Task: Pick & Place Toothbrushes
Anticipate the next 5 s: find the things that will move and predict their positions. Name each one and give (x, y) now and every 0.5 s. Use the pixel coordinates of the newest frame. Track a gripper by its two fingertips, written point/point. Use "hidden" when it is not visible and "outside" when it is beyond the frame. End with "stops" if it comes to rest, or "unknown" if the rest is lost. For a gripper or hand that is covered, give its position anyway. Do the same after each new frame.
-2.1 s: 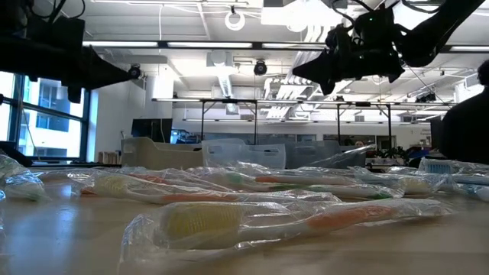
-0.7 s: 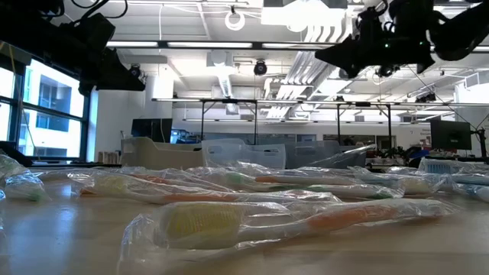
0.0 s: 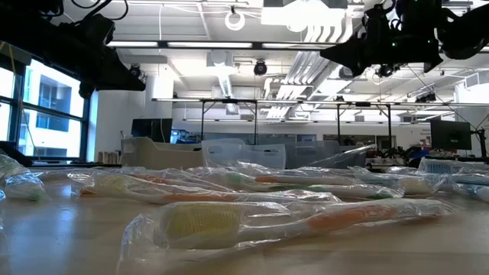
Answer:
robot's left gripper: (146, 88)/(146, 88) (145, 96)/(145, 96) (107, 117)/(107, 117) (91, 136)/(91, 136) (89, 136)/(95, 136) (87, 138)/(94, 137) (74, 157)/(81, 160) (60, 165)/(66, 168) (58, 169)/(64, 173) (59, 179)/(65, 182) (63, 180)/(67, 182)

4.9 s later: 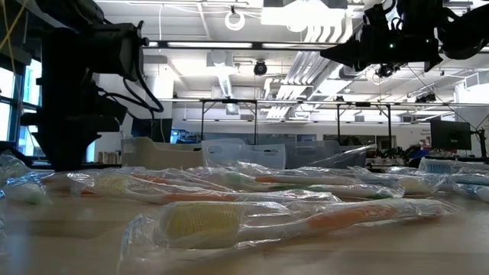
wrapped orange toothbrush: (66, 179) (62, 178) (63, 169) (96, 115) (135, 87) (161, 83) (166, 105) (168, 120) (171, 134) (173, 146) (174, 149)
wrapped green and white toothbrush: (22, 189) (36, 194) stops
robot's left gripper: (61, 180)/(67, 182) (59, 179)/(60, 180) (58, 169)/(58, 169) (105, 117)/(106, 117) (149, 73)/(149, 73) (165, 72)/(165, 72) (170, 99)/(171, 99) (169, 130)/(170, 130) (170, 142)/(170, 142) stops

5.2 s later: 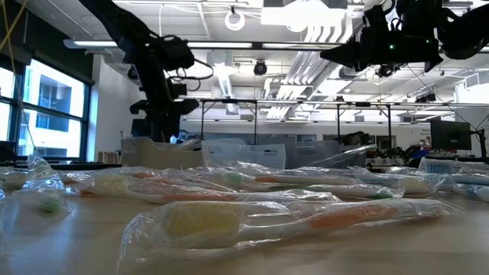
robot's left gripper: (170, 135)/(176, 135) (147, 116)/(152, 115) (111, 115)/(116, 115) (107, 118)/(113, 117) (66, 143)/(75, 146) (63, 164)/(73, 166) (68, 168)/(77, 170) (66, 169)/(75, 170) (64, 169)/(72, 170) (48, 178)/(58, 180) (63, 181)/(70, 181)

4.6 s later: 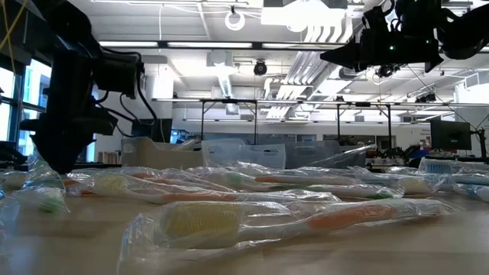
wrapped green toothbrush: (63, 173) (62, 174) (67, 166) (100, 143) (148, 115) (193, 92) (209, 74) (212, 74) (214, 76) (217, 76) (218, 74)
robot's left gripper: (51, 179)/(61, 181) (66, 181)/(71, 180) (78, 172)/(79, 172) (82, 139)/(82, 138) (149, 115)/(149, 115) (206, 86)/(206, 86) (214, 67)/(214, 67) (215, 71)/(215, 71) (217, 77)/(217, 77) (222, 68)/(222, 67) (224, 66)/(224, 66)
robot's right gripper: (320, 57)/(320, 57) (320, 57)/(320, 57) (320, 57)/(320, 57) (320, 57)/(320, 57) (320, 57)/(320, 57) (319, 53)/(319, 53) (282, 52)/(282, 52) (240, 51)/(242, 56) (221, 55)/(224, 62) (222, 52)/(223, 58) (220, 52)/(220, 53)

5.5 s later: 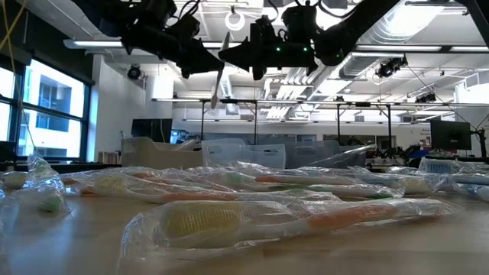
wrapped green toothbrush: (220, 72) (247, 78) (294, 95) (320, 121) (333, 133) (335, 145) (335, 154) (335, 156) stops
robot's left gripper: (223, 70)/(224, 67) (215, 67)/(218, 62) (178, 63)/(183, 57) (163, 83)/(167, 80) (165, 87)/(165, 86) (170, 98)/(170, 98) (170, 101)/(170, 101) (170, 101)/(170, 101) (170, 101)/(170, 101) (170, 107)/(170, 107) (175, 102)/(175, 102)
robot's right gripper: (220, 53)/(220, 53) (239, 57)/(240, 58) (290, 90)/(290, 89) (309, 122)/(309, 121) (321, 130)/(321, 129) (321, 146)/(321, 145) (324, 147)/(320, 141) (324, 148)/(321, 144) (312, 130)/(312, 130) (288, 112)/(288, 112) (285, 106)/(285, 106)

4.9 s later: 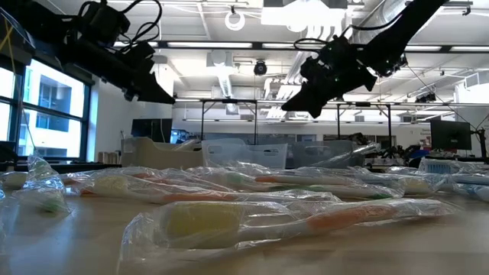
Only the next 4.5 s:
wrapped blue toothbrush: (468, 169) (468, 169) (468, 169) (468, 169) (468, 169) (468, 169) (467, 170) (466, 172) (465, 174) (454, 108)
robot's right gripper: (283, 107)/(283, 108) (304, 89)/(304, 89) (325, 84)/(325, 84) (372, 109)/(372, 110) (446, 126)/(446, 126) (477, 152)/(468, 154) (483, 173)/(472, 171) (482, 182)/(471, 179) (477, 178)/(476, 178) (433, 109)/(432, 109)

